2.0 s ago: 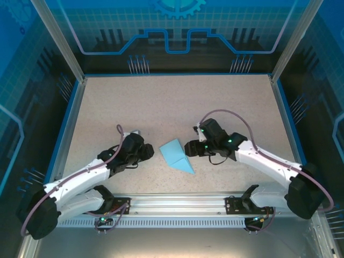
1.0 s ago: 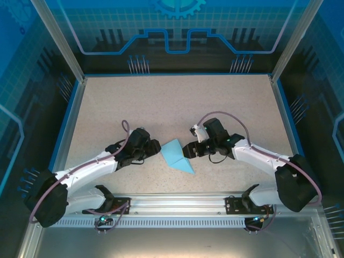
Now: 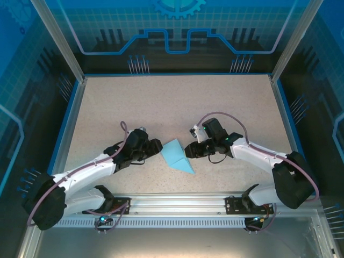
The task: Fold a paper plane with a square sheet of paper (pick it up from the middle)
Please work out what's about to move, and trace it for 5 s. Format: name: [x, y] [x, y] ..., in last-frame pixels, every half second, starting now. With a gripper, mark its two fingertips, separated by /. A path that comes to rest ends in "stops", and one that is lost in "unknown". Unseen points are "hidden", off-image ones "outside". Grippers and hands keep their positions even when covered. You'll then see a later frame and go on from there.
robot's left gripper: [151, 150]/[160, 146] [153, 152]/[162, 148] [156, 153]/[165, 149] [159, 153]/[168, 149] [160, 153]/[170, 149] [164, 159]/[174, 153] [171, 160]/[179, 155] [173, 159]/[179, 155] stops

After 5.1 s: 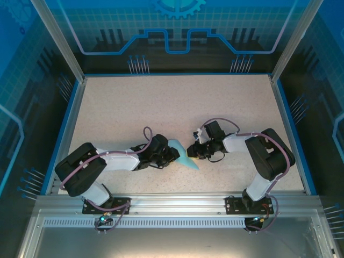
light blue folded paper: [180, 154] [180, 154] [180, 154] [182, 151] [184, 149] stops
robot's left gripper: [175, 159]/[178, 156] [175, 159]/[178, 156] [176, 158]/[177, 157] [179, 152]/[179, 151] stops
robot's right gripper: [186, 156]/[189, 156] [186, 156]/[189, 156] [186, 155]/[189, 156] [191, 151]/[197, 151] [190, 160]/[196, 155] [190, 159]/[196, 152] [186, 159]/[192, 152] [182, 163]/[187, 156] [181, 161]/[186, 154] [181, 159]/[184, 154] [186, 161]/[188, 157]

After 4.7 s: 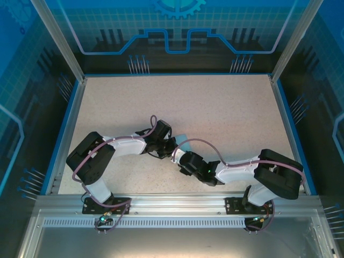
light blue folded paper: [184, 148] [184, 148] [184, 148] [184, 148] [184, 147] [185, 146] [186, 146] [187, 145] [188, 145] [190, 144] [191, 143]
robot's left gripper: [178, 153]/[178, 152] [179, 152]/[179, 151] [179, 152]/[179, 151] [178, 152]/[180, 151] [168, 148]/[178, 143] [168, 147]/[176, 143] [176, 148]/[181, 145] [185, 144]/[190, 141] [186, 143]/[191, 140] stops
robot's right gripper: [182, 159]/[184, 155] [186, 161]/[189, 157] [184, 159]/[187, 155] [186, 157]/[186, 157] [185, 153]/[185, 153] [187, 153]/[187, 153] [190, 153]/[190, 153] [189, 150]/[189, 150] [191, 152]/[195, 153] [193, 153]/[197, 153] [194, 154]/[197, 154]

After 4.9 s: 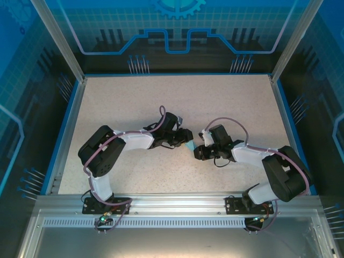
light blue folded paper: [191, 144] [192, 142] [194, 138] stops
robot's right gripper: [194, 154]/[197, 154] [195, 155]/[200, 154] [197, 151]/[203, 149] [202, 141]/[208, 140] [202, 140]/[207, 141] [201, 142]/[206, 142] [201, 143]/[205, 143] [198, 148]/[201, 150] [198, 148]/[202, 150] [197, 151]/[202, 150] [194, 156]/[200, 151]

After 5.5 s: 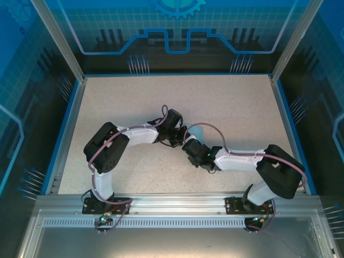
light blue folded paper: [194, 139] [193, 140] [191, 142] [190, 144] [191, 146] [193, 147] [195, 147] [196, 147] [197, 147] stops
robot's left gripper: [190, 141]/[190, 141] [188, 142]/[191, 140] [181, 143]/[188, 139] [185, 144]/[189, 142] [190, 147]/[194, 145] [192, 147]/[196, 146] [192, 145]/[196, 143] [195, 147]/[200, 145] stops
robot's right gripper: [197, 153]/[199, 152] [196, 154]/[196, 154] [194, 159]/[194, 159] [193, 157]/[193, 157] [194, 160]/[194, 160] [195, 160]/[195, 160] [197, 158]/[197, 158] [198, 159]/[198, 159] [199, 159]/[200, 160] [200, 159]/[205, 161] [201, 157]/[208, 158]

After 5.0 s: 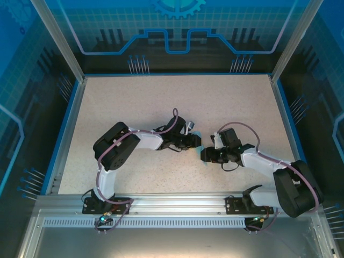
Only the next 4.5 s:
robot's right gripper: [201, 157]/[208, 158] [198, 158]/[205, 158] [200, 158]/[204, 158] [201, 158]/[202, 158] [201, 159]/[202, 159] [201, 157]/[205, 158] [197, 159]/[197, 159] [198, 162]/[198, 163] [201, 164]/[202, 164] [200, 161]/[206, 162]

